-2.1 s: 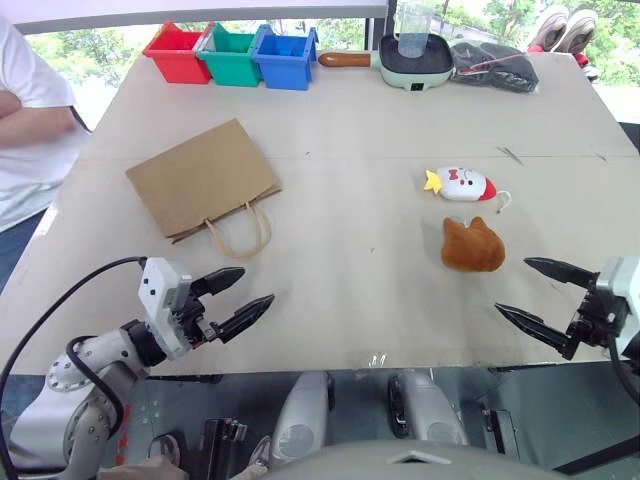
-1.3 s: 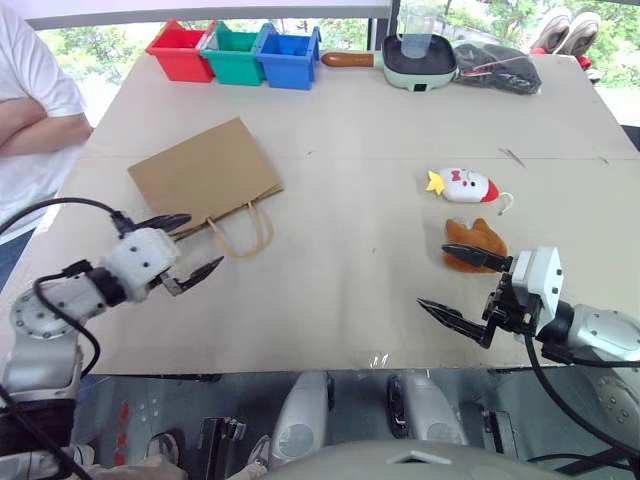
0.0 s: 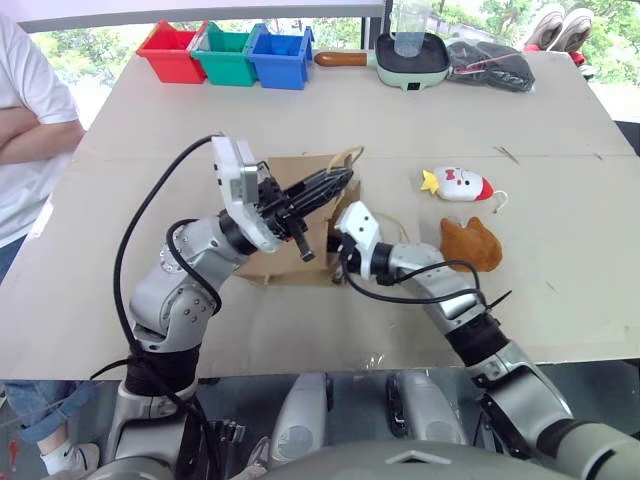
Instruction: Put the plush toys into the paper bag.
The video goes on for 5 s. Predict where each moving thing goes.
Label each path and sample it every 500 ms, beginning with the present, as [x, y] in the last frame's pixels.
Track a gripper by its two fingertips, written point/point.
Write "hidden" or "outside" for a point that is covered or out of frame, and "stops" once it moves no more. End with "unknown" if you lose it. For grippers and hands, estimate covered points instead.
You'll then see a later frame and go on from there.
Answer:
brown paper bag: [290, 220] [297, 206] [295, 195] [296, 195] [310, 206] [288, 211] [292, 215] [293, 215] [298, 212] [281, 226] [287, 224]
brown plush toy: [472, 246] [465, 243] [470, 244] [460, 238] [409, 207] hidden [319, 217] [318, 217] [324, 206] hidden hidden
white and red plush toy: [459, 184] [453, 182] [458, 183] [457, 183] [455, 182] [457, 183] [458, 183] [444, 182] [384, 188] [324, 206] [333, 217]
left gripper: [350, 169]/[353, 173] [294, 115]/[297, 119] [285, 127]/[288, 131] [310, 132]/[313, 136] [327, 139]/[330, 143] [350, 147]/[353, 152] [307, 148]/[310, 153] [306, 142]/[309, 147] [318, 126]/[321, 131] [337, 117]/[340, 122] [334, 118]/[337, 122]
right gripper: [298, 236]/[297, 244] [300, 212]/[290, 231] [354, 208]/[336, 235] [459, 221]/[437, 238] [416, 197]/[403, 206] [291, 204]/[286, 217] [370, 190]/[353, 227] [432, 172]/[422, 193] [378, 189]/[374, 200] [294, 215]/[294, 225] [301, 219]/[301, 234]

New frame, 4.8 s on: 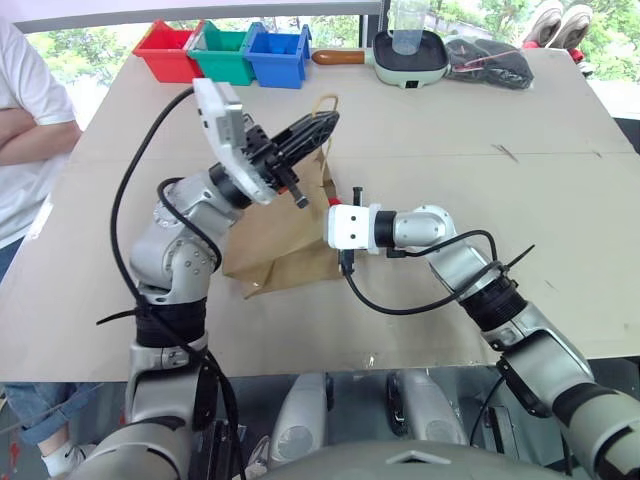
brown paper bag: [283, 226] [293, 222] [302, 218] [307, 212] [311, 210] [301, 216] [287, 233] [300, 230] [321, 234] stops
brown plush toy: hidden hidden hidden [329, 219] [341, 213] [334, 211] hidden hidden hidden hidden hidden
white and red plush toy: [330, 216] [339, 217] [347, 219] [360, 218] [374, 217] [353, 213] [321, 216] [333, 220] [363, 219] [380, 216] [390, 212]
left gripper: [336, 111]/[339, 116] [332, 127]/[335, 132] [328, 144]/[331, 148] [325, 129]/[328, 133] [334, 123]/[337, 127] [334, 125]/[337, 129] [351, 134]/[354, 138] [369, 136]/[372, 141] [378, 131]/[381, 136] [358, 131]/[361, 136] [344, 127]/[347, 132]
right gripper: [298, 222]/[298, 232] [305, 215]/[305, 237] [313, 208]/[312, 243] [366, 202]/[359, 244] [378, 212]/[366, 238] [359, 213]/[359, 226] [329, 220]/[332, 236] [346, 228]/[350, 243] [375, 223]/[373, 247] [396, 215]/[382, 252] [413, 211]/[392, 252]

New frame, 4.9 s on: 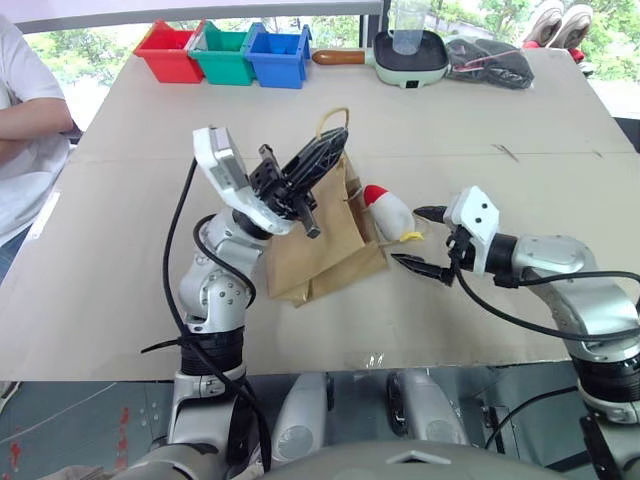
brown paper bag: [325, 233] [323, 232] [321, 231] [324, 228] [328, 214] [333, 199] [332, 188] [331, 187] [333, 187] [340, 184] [346, 181]
brown plush toy: hidden hidden hidden hidden hidden hidden [350, 190] [348, 189] [349, 189] [355, 186] [361, 182]
white and red plush toy: [391, 213] [388, 210] [385, 207] [380, 192] [364, 185] [348, 177] [332, 171] [331, 171] [332, 170] [338, 169] [344, 168]
left gripper: [345, 127]/[348, 132] [338, 128]/[341, 133] [331, 129]/[334, 134] [319, 128]/[322, 133] [301, 114]/[305, 118] [284, 99]/[288, 104] [273, 89]/[277, 93] [264, 119]/[275, 126] [242, 154]/[262, 167] [270, 181]/[301, 197] [299, 209]/[340, 228]
right gripper: [413, 211]/[390, 255] [412, 209]/[398, 239] [411, 207]/[406, 223] [413, 184]/[414, 189] [411, 171]/[411, 177] [409, 158]/[408, 165] [407, 151]/[404, 158] [442, 190]/[428, 211] [465, 230]/[449, 254] [420, 224]/[410, 241] [376, 217]/[371, 227]

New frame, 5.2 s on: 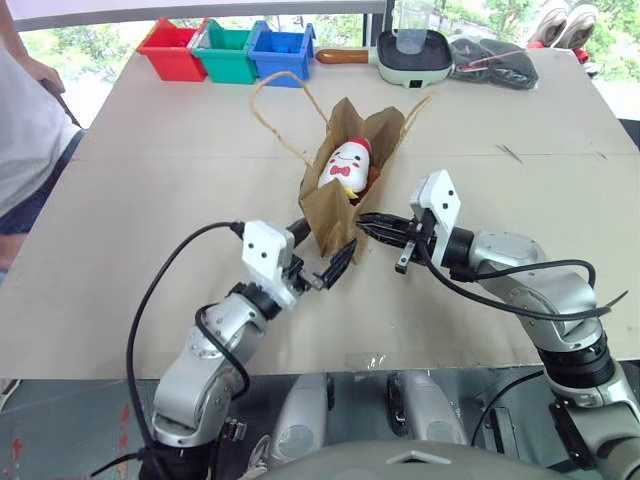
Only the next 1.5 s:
brown paper bag: [349, 180] [352, 172] [370, 163] [393, 155]
white and red plush toy: [346, 168] [348, 160] [363, 144] [388, 127]
left gripper: [310, 220]/[356, 240] [316, 208]/[349, 222] [330, 192]/[343, 196] [331, 169]/[340, 175]
right gripper: [358, 215]/[355, 222] [365, 212]/[361, 220] [429, 209]/[411, 236] [491, 211]/[454, 263]

